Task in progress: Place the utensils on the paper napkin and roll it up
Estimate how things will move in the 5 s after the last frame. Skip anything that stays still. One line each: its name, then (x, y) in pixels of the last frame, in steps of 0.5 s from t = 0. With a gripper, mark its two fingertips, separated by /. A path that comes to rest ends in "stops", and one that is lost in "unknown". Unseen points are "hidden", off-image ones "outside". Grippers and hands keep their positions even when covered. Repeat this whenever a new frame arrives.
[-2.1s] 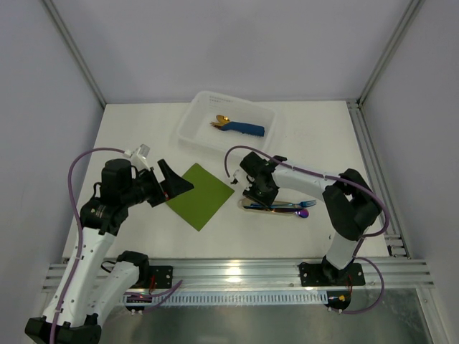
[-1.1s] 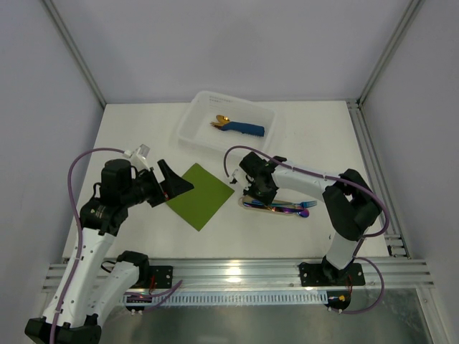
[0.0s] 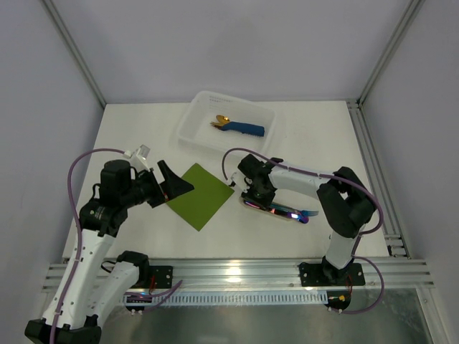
iridescent knife: (272, 210) (271, 208) (267, 202) (238, 195) (219, 194) (213, 196) (210, 196) (207, 194) stops
robot's left gripper: (177, 195)/(193, 187) (177, 195)/(193, 187) (175, 195)/(191, 186) (132, 197)/(152, 183) (124, 201)/(145, 186) stops
robot's right gripper: (264, 210)/(266, 206) (264, 207)/(266, 205) (263, 203)/(264, 200) (217, 184)/(217, 181) (203, 194)/(203, 191) (203, 199)/(203, 197) (200, 199)/(200, 196) (199, 198)/(199, 195) stops

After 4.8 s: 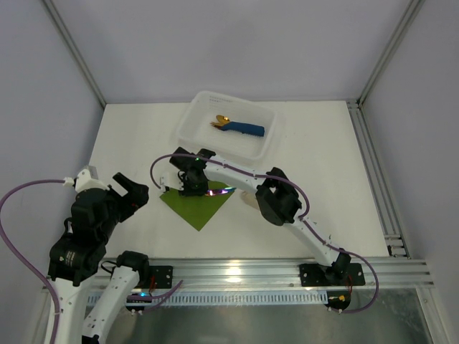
iridescent purple spoon: hidden hidden hidden (280, 212) (280, 212) (280, 212) (280, 212) (280, 212) (280, 212) (277, 209) (256, 200)
robot's left gripper: (126, 201)/(147, 186) (126, 201)/(147, 186) (125, 203)/(146, 188) (126, 206)/(147, 191) (132, 206)/(153, 191) (135, 203)/(157, 189) stops
robot's right gripper: (200, 195)/(200, 193) (201, 195)/(200, 192) (201, 197)/(200, 189) (201, 181)/(204, 171) (262, 184)/(267, 179) (271, 201)/(275, 197) (274, 209)/(276, 207) (274, 212)/(277, 210) (276, 212)/(278, 211) (277, 209)/(277, 208) (261, 194)/(261, 194)

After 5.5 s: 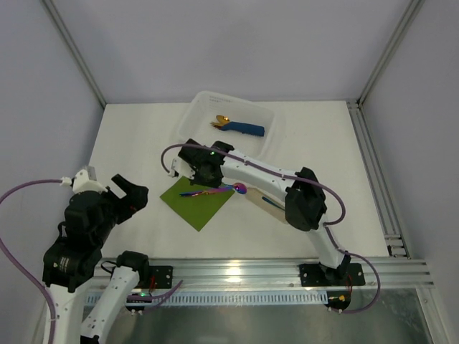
iridescent purple spoon: (219, 185) (213, 193) (209, 193) hidden hidden hidden hidden hidden (208, 192) stops
robot's right gripper: (215, 183)/(215, 183) (212, 198)/(212, 198) (208, 197)/(208, 197) (204, 195)/(204, 195) (204, 193)/(204, 193) (204, 193)/(204, 193) (204, 193)/(204, 192) (204, 194)/(204, 191) (202, 190)/(202, 184) (247, 174)/(250, 170) (277, 201)/(280, 198)

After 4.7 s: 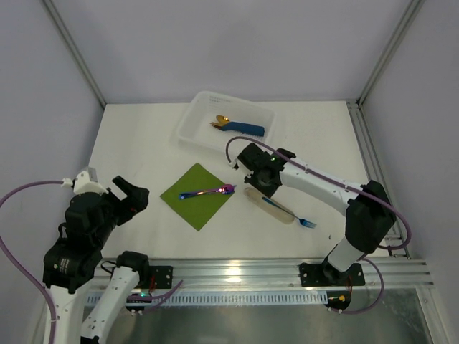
iridescent blue fork: (289, 213) (289, 213) (289, 213) (289, 213) (288, 211) (282, 202) (267, 191) (218, 191) hidden hidden hidden
robot's right gripper: (269, 193)/(272, 189) (279, 205)/(281, 203) (276, 207)/(278, 204) (279, 208)/(281, 206) (279, 211)/(281, 208) (280, 210)/(280, 209) (260, 183)/(261, 182) (209, 189)/(209, 188) (199, 199)/(199, 199) (199, 201)/(199, 200) (201, 197)/(201, 197)

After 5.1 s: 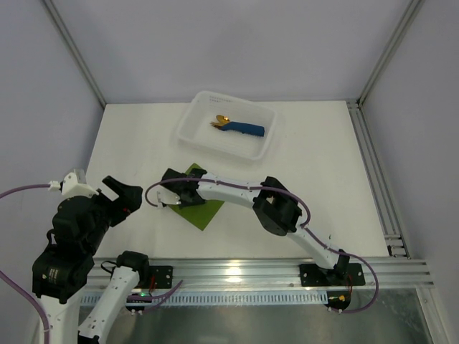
robot's left gripper: (119, 201)/(141, 187) (119, 201)/(141, 187) (119, 201)/(141, 187) (119, 201)/(141, 187) (119, 201)/(141, 187) (119, 202)/(141, 187) (117, 204)/(139, 189) (119, 211)/(143, 196) (126, 215)/(150, 200) (147, 215)/(167, 197) (145, 207)/(165, 190)
robot's right gripper: (202, 197)/(202, 196) (201, 197)/(201, 197) (200, 199)/(200, 198) (200, 199)/(200, 198) (201, 199)/(200, 197) (200, 199)/(200, 196) (201, 199)/(200, 195) (199, 191)/(199, 186) (207, 188)/(211, 179) (220, 199)/(239, 185) (234, 192)/(254, 186)

